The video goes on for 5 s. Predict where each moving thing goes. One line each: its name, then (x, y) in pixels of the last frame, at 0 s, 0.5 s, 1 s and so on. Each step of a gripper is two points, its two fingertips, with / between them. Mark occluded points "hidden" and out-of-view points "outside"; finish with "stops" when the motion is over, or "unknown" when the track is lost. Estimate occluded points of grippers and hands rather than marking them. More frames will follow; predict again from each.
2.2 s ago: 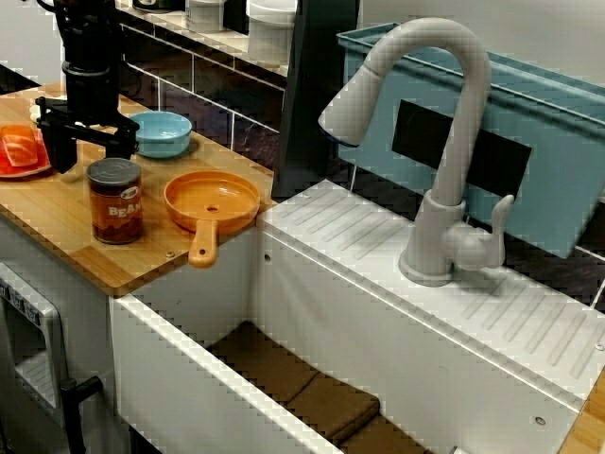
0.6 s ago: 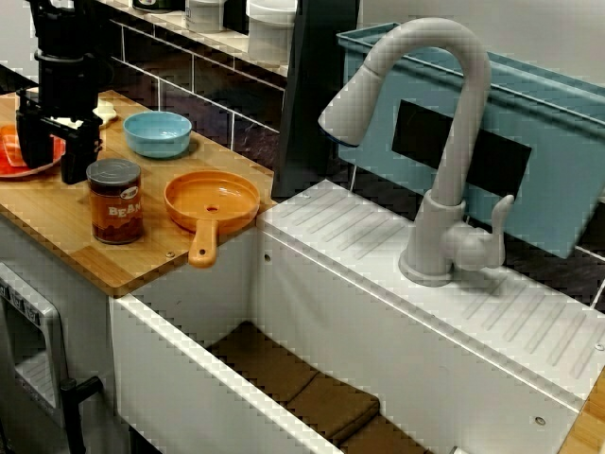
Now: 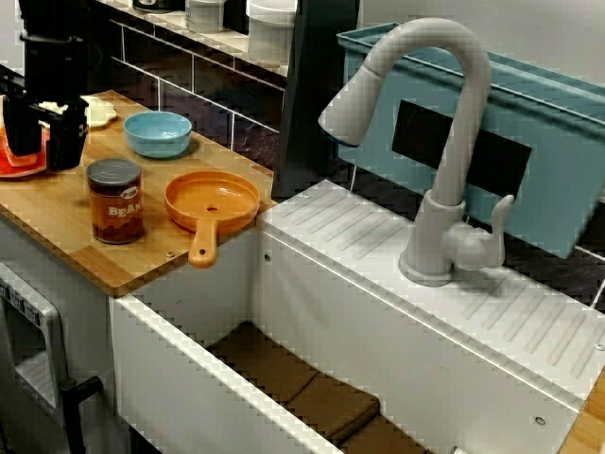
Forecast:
can of beans: (115, 201) (115, 201) (115, 201) (115, 201) (115, 201) (115, 201) (112, 195) (108, 187) (103, 179) stops
black robot gripper: (25, 153)/(65, 167) (30, 125)/(70, 138) (48, 121)/(89, 135) (85, 151)/(130, 169) (121, 183)/(166, 204) (152, 220)/(190, 238) (150, 217)/(178, 229) (141, 204)/(157, 209) (137, 188)/(147, 190) (134, 176)/(145, 178) (126, 171)/(137, 173)

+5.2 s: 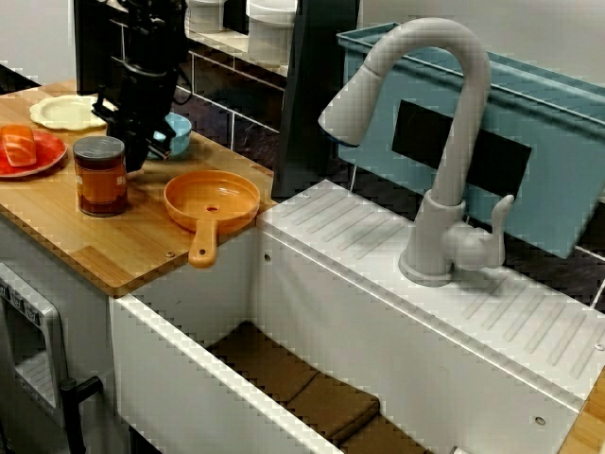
can of beans: (100, 176) (95, 179) (91, 185) (90, 188) (90, 188) (90, 188) (90, 188) (90, 188) (90, 188) (90, 188) (102, 188)
black robot gripper: (123, 168)/(133, 170) (98, 160)/(109, 162) (83, 159)/(95, 161) (70, 135)/(83, 137) (22, 107)/(33, 109) (19, 137)/(30, 139) (12, 166)/(23, 167) (13, 171)/(24, 173) (15, 177)/(25, 179) (17, 188)/(28, 189) (37, 192)/(49, 194)

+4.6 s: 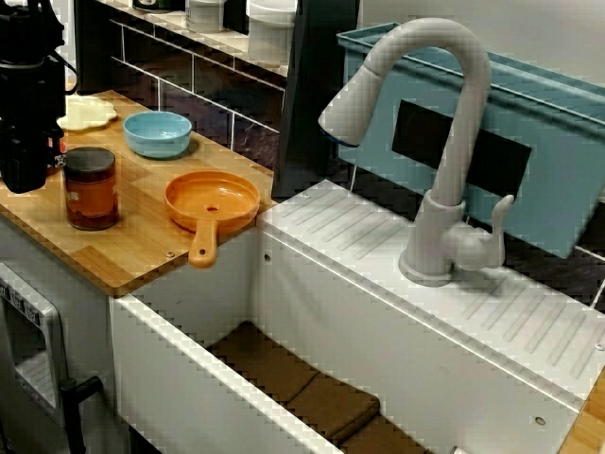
can of beans: (90, 188) (105, 187) (143, 186) (149, 185) (148, 184) (148, 184) (148, 184) (160, 199) (198, 255) (242, 345) (267, 349)
orange frying pan: (211, 208) (211, 208) (214, 208) (220, 208) (220, 208) (220, 208) (220, 208) (227, 209) (234, 209) (240, 210) (240, 210)
black robot gripper: (18, 190)/(29, 192) (42, 192)/(54, 194) (85, 201)/(96, 202) (87, 190)/(99, 192) (80, 172)/(92, 174) (86, 154)/(98, 156) (95, 169)/(107, 171) (114, 192)/(126, 194) (147, 201)/(160, 201) (160, 192)/(173, 192) (145, 169)/(170, 170)

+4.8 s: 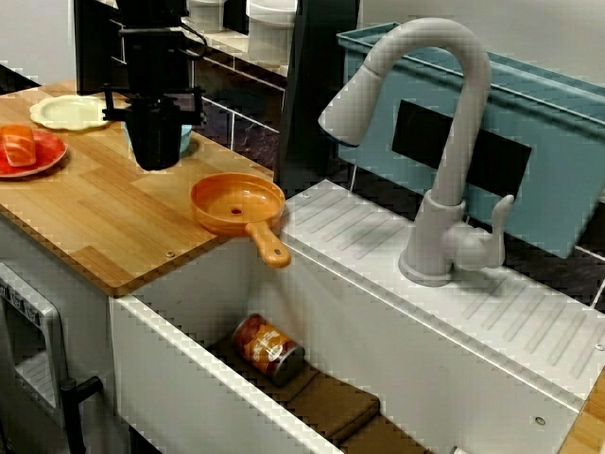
orange frying pan: (240, 210) (240, 210) (240, 210) (240, 210) (240, 210) (240, 210) (240, 210) (240, 210) (239, 210) (238, 209) (228, 203)
black robot gripper: (150, 168)/(164, 168) (136, 170)/(179, 173) (142, 184)/(196, 185) (151, 192)/(210, 190) (161, 200)/(219, 197) (169, 209)/(225, 204) (167, 214)/(223, 209) (165, 219)/(221, 215) (158, 215)/(214, 212) (151, 208)/(206, 208) (141, 193)/(196, 195)

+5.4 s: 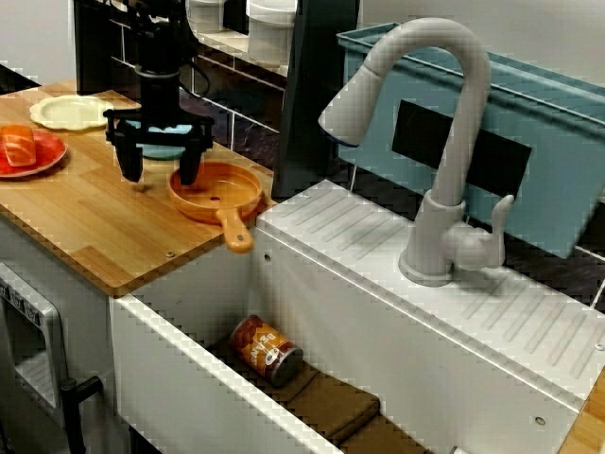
orange frying pan: (217, 197) (212, 193) (206, 189) stops
black robot gripper: (133, 180)/(187, 184) (128, 169)/(181, 173) (123, 159)/(175, 163) (119, 158)/(169, 163) (115, 164)/(164, 168) (111, 157)/(157, 164) (123, 156)/(160, 168) (122, 145)/(153, 158) (121, 133)/(146, 147) (122, 130)/(144, 145) (120, 136)/(147, 148)

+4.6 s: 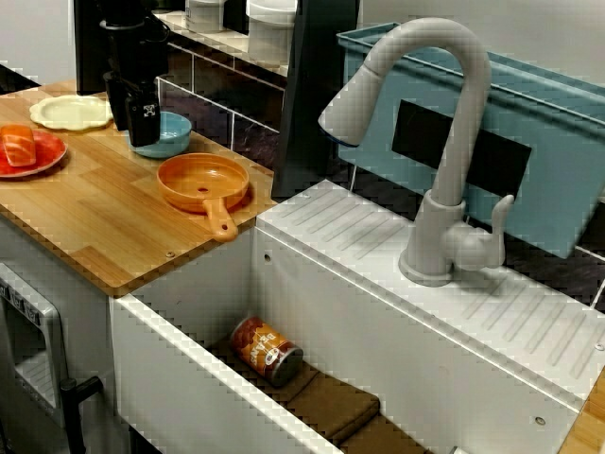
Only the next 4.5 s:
orange frying pan: (205, 187) (205, 187) (205, 187) (205, 187) (205, 187) (205, 187) (205, 187) (203, 187) (195, 185) (186, 184)
black robot gripper: (123, 131)/(144, 146) (120, 137)/(148, 148) (102, 150)/(145, 158) (109, 160)/(155, 166) (118, 166)/(166, 171) (121, 169)/(170, 174) (122, 175)/(170, 180) (125, 179)/(169, 185) (128, 178)/(159, 181) (132, 177)/(149, 178)

